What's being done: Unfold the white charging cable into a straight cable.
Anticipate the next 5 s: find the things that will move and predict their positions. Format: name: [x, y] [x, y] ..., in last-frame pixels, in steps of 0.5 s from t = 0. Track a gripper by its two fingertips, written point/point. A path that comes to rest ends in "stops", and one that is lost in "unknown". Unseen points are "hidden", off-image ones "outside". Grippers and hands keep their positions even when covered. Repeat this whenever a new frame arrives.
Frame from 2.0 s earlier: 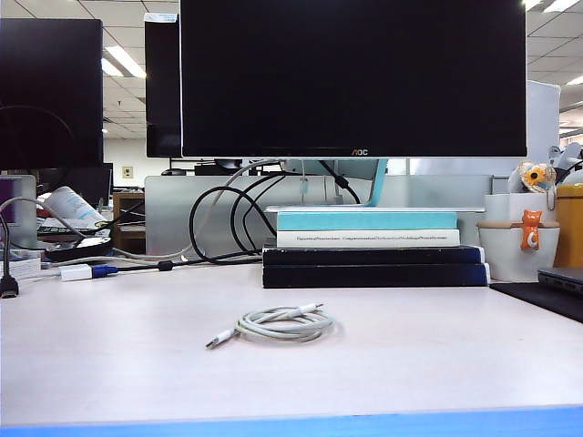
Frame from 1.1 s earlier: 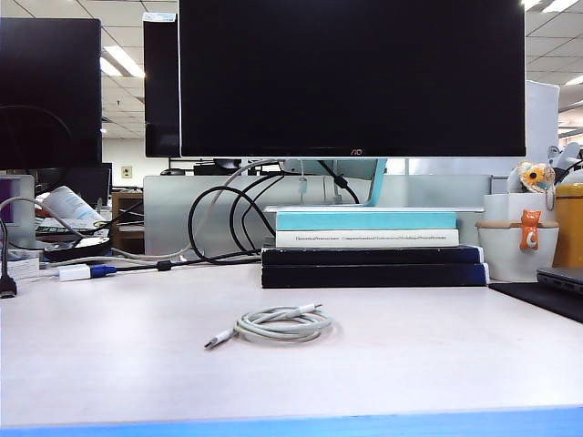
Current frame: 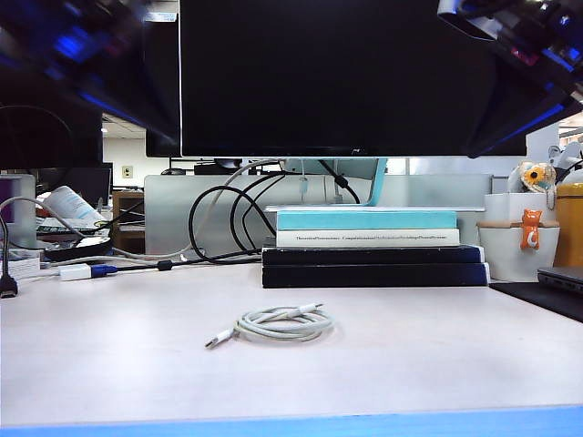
white charging cable: [278, 325] [278, 325] [278, 325] [278, 322] [275, 276] [264, 126] hidden hidden hidden hidden hidden
robot's left gripper: [174, 139]/[176, 139] [239, 272]/[238, 279] [266, 280]/[258, 309] [271, 316]/[263, 347] [278, 330]/[277, 334] [269, 82]/[269, 83] outside outside outside outside outside
robot's right gripper: [464, 155]/[466, 156] [476, 159]/[479, 160] [474, 161]/[477, 161] [462, 166]/[465, 167] [461, 165]/[463, 166] [463, 151]/[465, 152] outside outside outside outside outside

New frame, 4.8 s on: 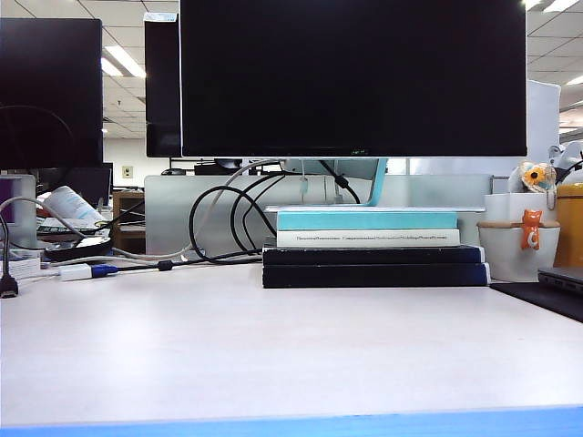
white charging cable: hidden hidden hidden [437, 64] [474, 227] [466, 293] [433, 230] [417, 117] [415, 52] [380, 44] [382, 64]
robot's right gripper: outside outside outside outside [489, 114]/[493, 118] [371, 95]/[374, 102] [491, 198]/[496, 201] [421, 54]/[424, 58] outside outside outside

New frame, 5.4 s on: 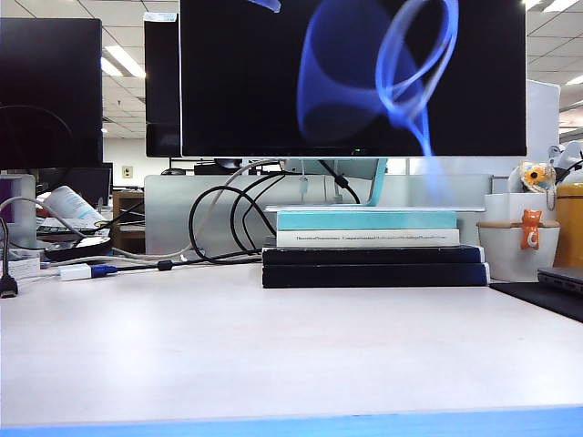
white charging cable: [392, 82] [441, 159] [333, 213] [369, 313] [351, 320] stops
robot's left gripper: [273, 6]/outside [250, 7]/outside [177, 23]/[229, 32] [200, 49]/[240, 45] [244, 112]/[262, 97] [313, 250]/[338, 267] [341, 235]/[374, 252] [337, 209]/[384, 203] [353, 280]/[404, 266] [358, 271]/[411, 256] [357, 269]/[412, 257]
robot's right gripper: outside outside outside outside [534, 103]/[554, 111] [541, 170]/[568, 171] [546, 157]/[574, 159] [545, 155]/[574, 158] outside outside outside

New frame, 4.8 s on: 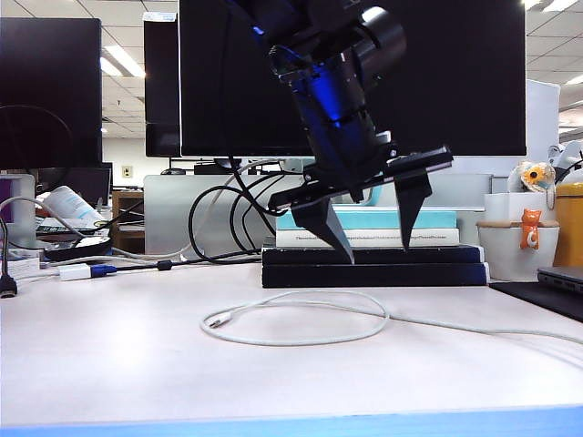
white charging cable: [351, 320] [351, 320] [350, 320] [346, 317] [336, 262] [273, 186] [271, 200] [270, 215] [296, 200] [401, 171] [397, 152]
robot's left gripper: [354, 261]/[409, 250] [351, 298]/[409, 288] [350, 309]/[407, 300] [377, 310]/[383, 310] [369, 178]/[373, 178] outside outside outside outside outside outside
robot's right gripper: outside outside outside outside outside outside outside outside outside outside [341, 33]/[364, 62]

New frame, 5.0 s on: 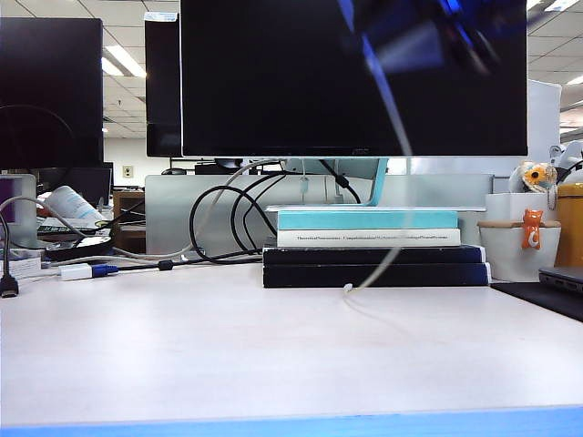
white charging cable: [396, 150] [242, 169] [328, 191] [382, 210] [365, 227] [376, 231] [426, 225] [437, 296] stops
robot's right gripper: [345, 44]/[369, 72] [338, 19]/[370, 60] outside outside outside outside [410, 2]/[425, 16] [478, 74]/[541, 73] [557, 102]/outside outside outside

